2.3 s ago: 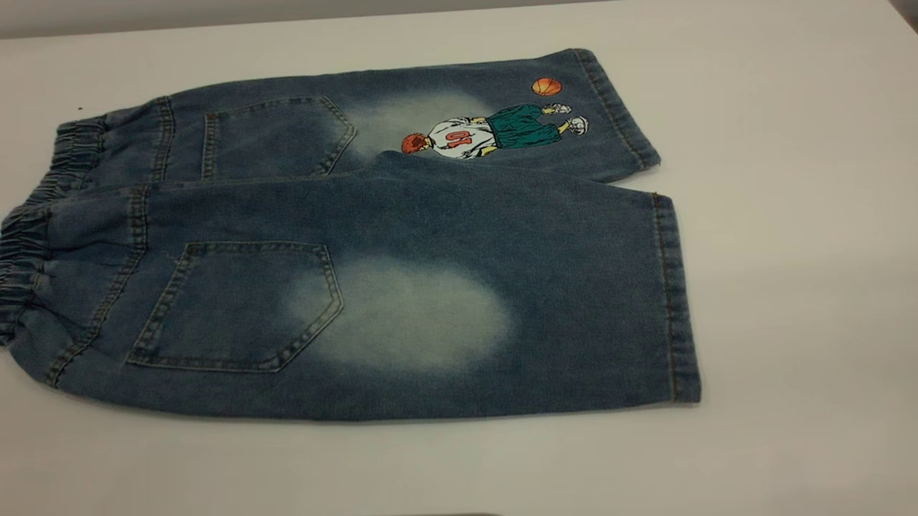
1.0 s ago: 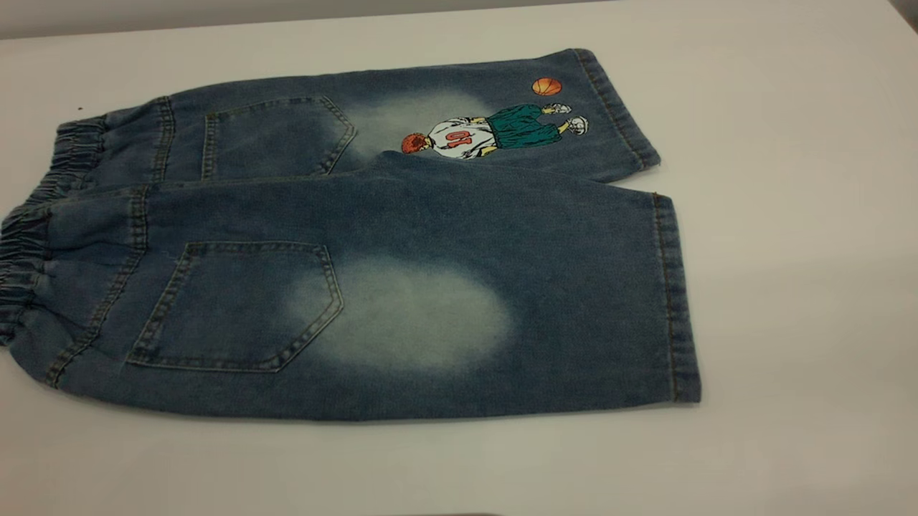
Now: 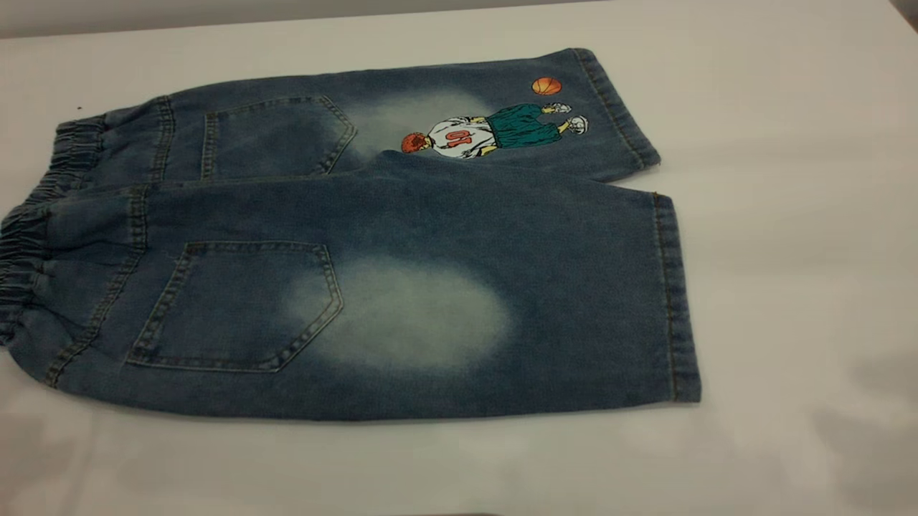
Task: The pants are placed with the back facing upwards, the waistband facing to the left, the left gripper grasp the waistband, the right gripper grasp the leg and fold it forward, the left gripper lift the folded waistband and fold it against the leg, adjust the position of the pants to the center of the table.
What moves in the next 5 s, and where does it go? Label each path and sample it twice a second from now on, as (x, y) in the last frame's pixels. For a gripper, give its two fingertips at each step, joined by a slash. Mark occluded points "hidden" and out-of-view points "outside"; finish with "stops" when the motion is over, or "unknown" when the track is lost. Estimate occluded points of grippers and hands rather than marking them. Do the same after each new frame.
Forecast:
blue denim pants: (351, 247) (351, 247) (354, 247) (356, 247) (356, 247) (354, 246) (371, 238) (376, 234) (374, 233) (341, 202) (370, 138)
left gripper: outside outside outside (49, 278)/(40, 303) (58, 293)/(50, 308) (62, 298)/(53, 312) (83, 254)/(73, 268) (89, 239)/(79, 254) (87, 240)/(77, 254) (67, 224)/(58, 236) (60, 128)/(48, 148)
right gripper: outside (792, 131)/(878, 173) (754, 110)/(841, 149) (755, 104)/(843, 144) (756, 99)/(845, 141) (749, 152)/(836, 192) (698, 328)/(783, 367) (631, 357)/(698, 397) (599, 353)/(634, 383) (574, 194)/(588, 210) (546, 33)/(558, 45)

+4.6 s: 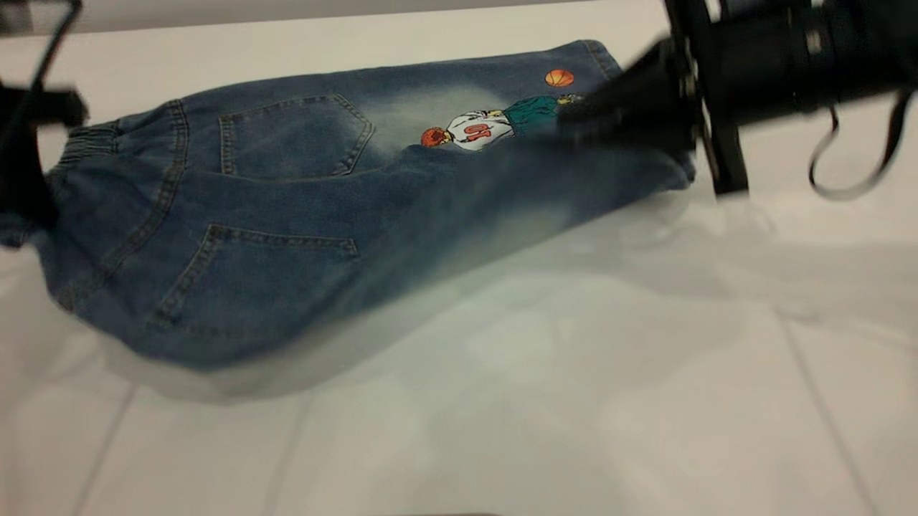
blue denim pants: (327, 189) (384, 120) (371, 119) (363, 122) (363, 125) (367, 125) (369, 123) (368, 114) (364, 100) (392, 109) (443, 130)
left gripper: (59, 216)/(50, 228) (62, 98)/(49, 122) (115, 88)/(82, 124) (150, 66)/(89, 100) (128, 105)/(53, 122) (139, 172)/(66, 201) (126, 147)/(95, 163) outside outside outside (449, 109)/(438, 122)
right gripper: (558, 122)/(571, 138) (542, 3)/(554, 16) (543, 14)/(558, 52) (537, 0)/(548, 70) (528, 0)/(539, 34) (525, 1)/(536, 35) (451, 33)/(486, 88) (352, 70)/(405, 123) (237, 109)/(303, 148) outside outside

